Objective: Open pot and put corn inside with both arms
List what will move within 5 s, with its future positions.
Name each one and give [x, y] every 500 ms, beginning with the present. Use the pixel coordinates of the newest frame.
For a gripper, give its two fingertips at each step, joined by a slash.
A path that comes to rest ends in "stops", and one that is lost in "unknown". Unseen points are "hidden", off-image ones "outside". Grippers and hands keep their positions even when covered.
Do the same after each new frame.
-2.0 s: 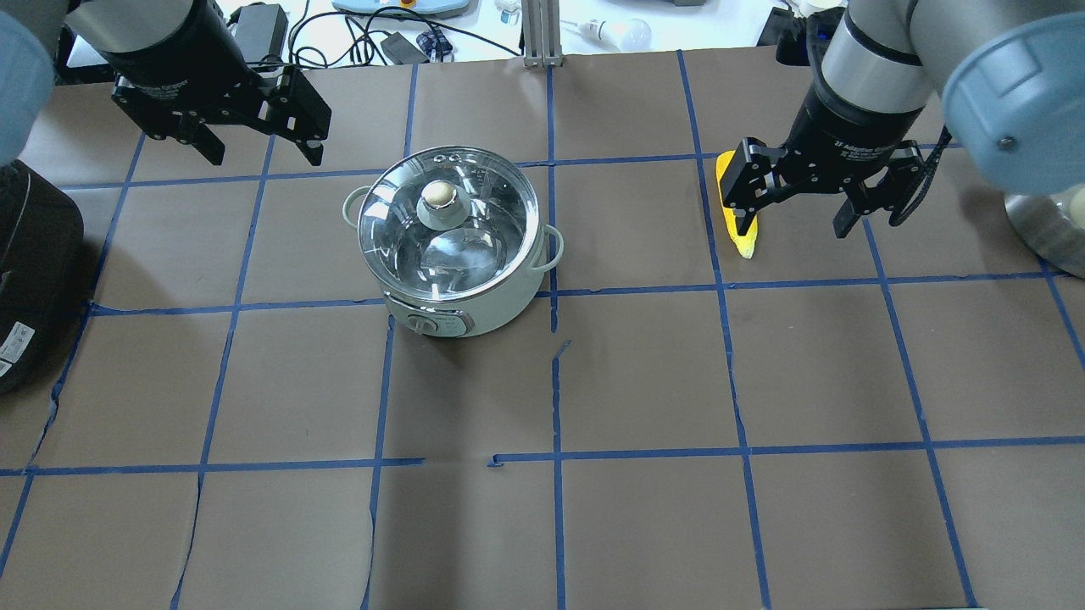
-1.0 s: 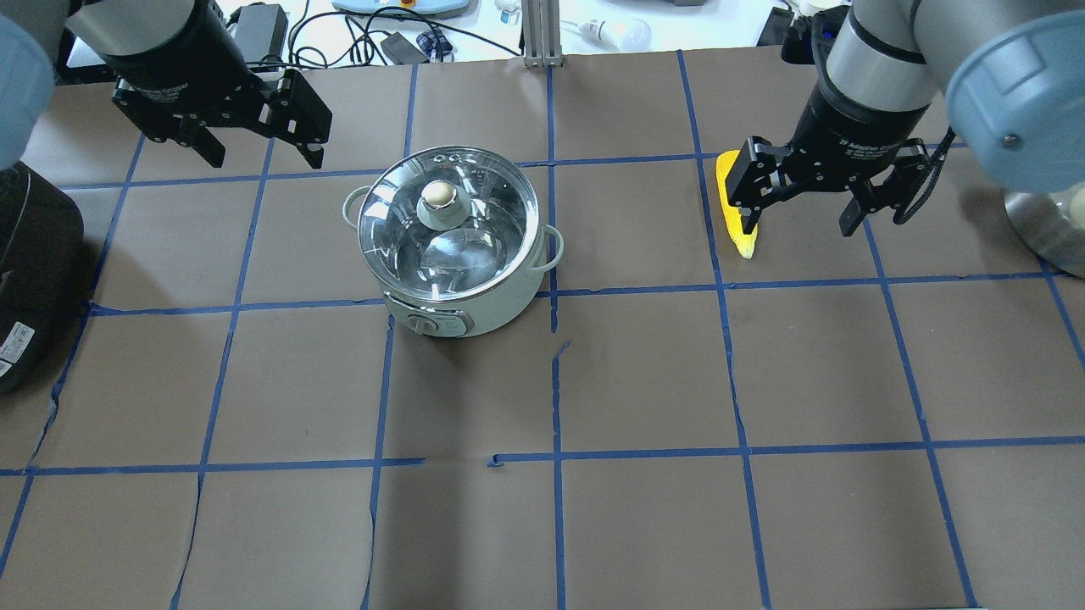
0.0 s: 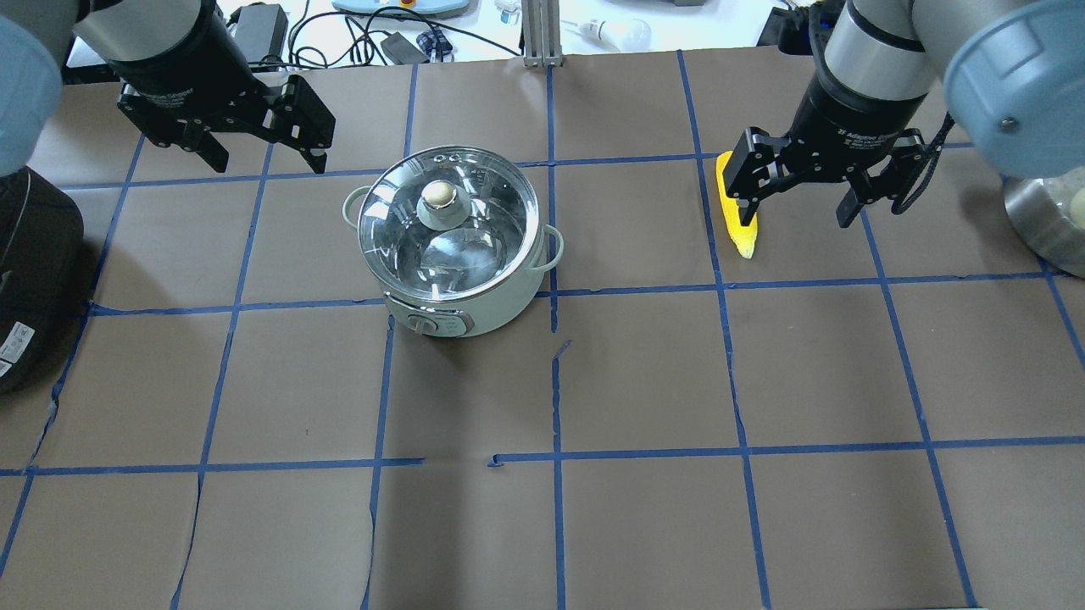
robot's left gripper: [230, 166]/[320, 166] [226, 165]/[317, 162] [227, 168]/[319, 161] [294, 155]/[377, 137] [405, 168]/[478, 156] [417, 189]/[486, 180] [414, 201]/[479, 196] [418, 202]/[474, 198] [416, 200]/[466, 196] [421, 201]/[464, 197] [425, 199]/[460, 196]
robot's right gripper: [747, 219]/[836, 220] [747, 214]/[837, 216] [746, 214]/[837, 217] [750, 217]/[841, 219] [749, 222]/[839, 223] [751, 220]/[840, 221] [762, 197]/[850, 196] [758, 189]/[845, 188] [755, 193]/[841, 191] [748, 191]/[831, 189] [734, 174]/[809, 173]

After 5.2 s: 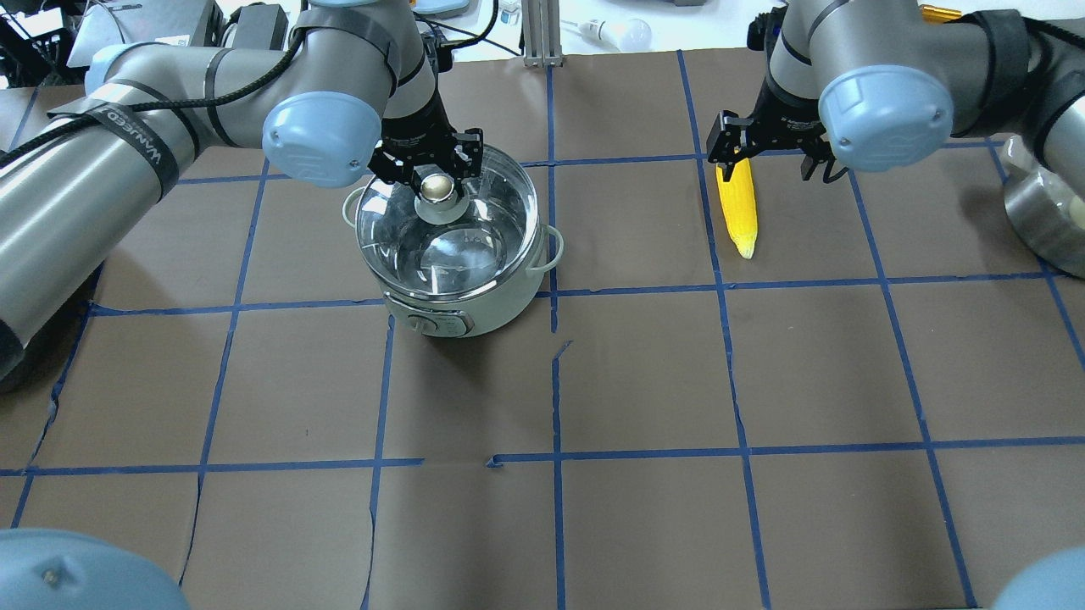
glass pot lid: [446, 219] [373, 184] [251, 201] [209, 237] [220, 267] [227, 278] stops
yellow corn cob: [737, 203] [737, 203] [737, 203] [738, 202] [740, 200] [731, 159] [612, 130] [484, 180] [456, 217] [451, 234] [450, 239]
robot's left gripper: [424, 194]/[459, 190] [363, 157]/[400, 153] [219, 168]/[254, 166] [181, 226]/[212, 225] [200, 249]/[229, 250] [206, 256]/[235, 258] [207, 259]/[236, 260] [189, 253]/[241, 255] [172, 237]/[229, 239] [155, 223]/[217, 225] [140, 208]/[207, 211]
robot's right gripper: [731, 173]/[803, 172] [732, 172]/[797, 173] [728, 191]/[787, 195] [714, 197]/[771, 202] [728, 200]/[755, 202] [718, 151]/[746, 155] [598, 115]/[627, 118] [482, 164]/[504, 164] [446, 206]/[468, 206] [426, 214]/[470, 215] [434, 176]/[502, 180]

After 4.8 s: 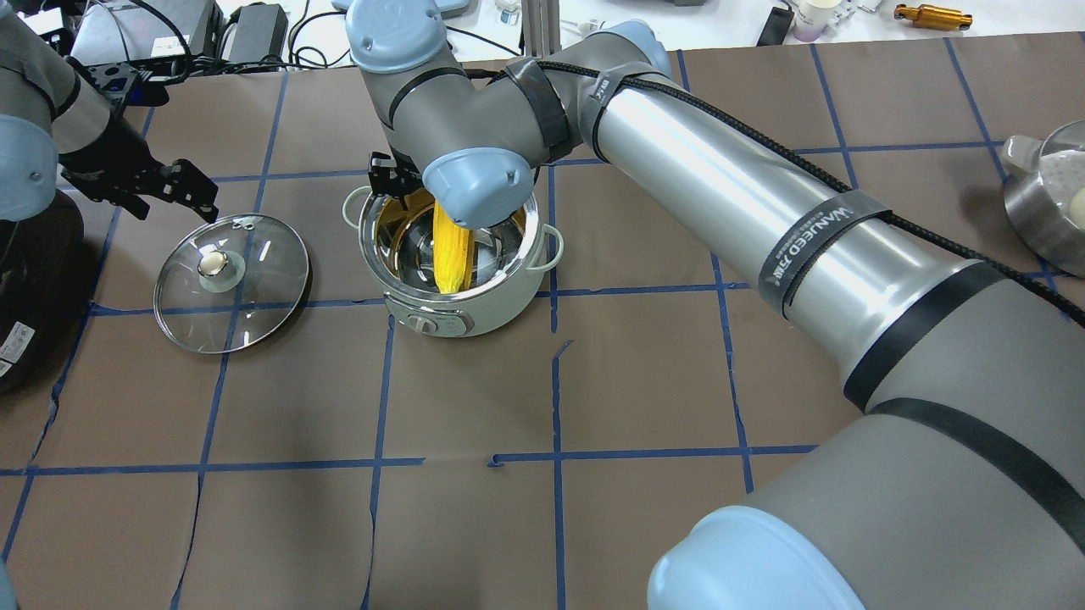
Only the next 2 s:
robot's left gripper: [149, 215]/[213, 218] [135, 189]/[208, 190] [198, 145]/[285, 138] [284, 148]/[375, 148] [230, 136]/[321, 129]
robot's right gripper: [416, 204]/[479, 205] [496, 145]/[567, 153] [657, 136]/[737, 149] [730, 180]/[819, 186] [753, 192]/[846, 191]

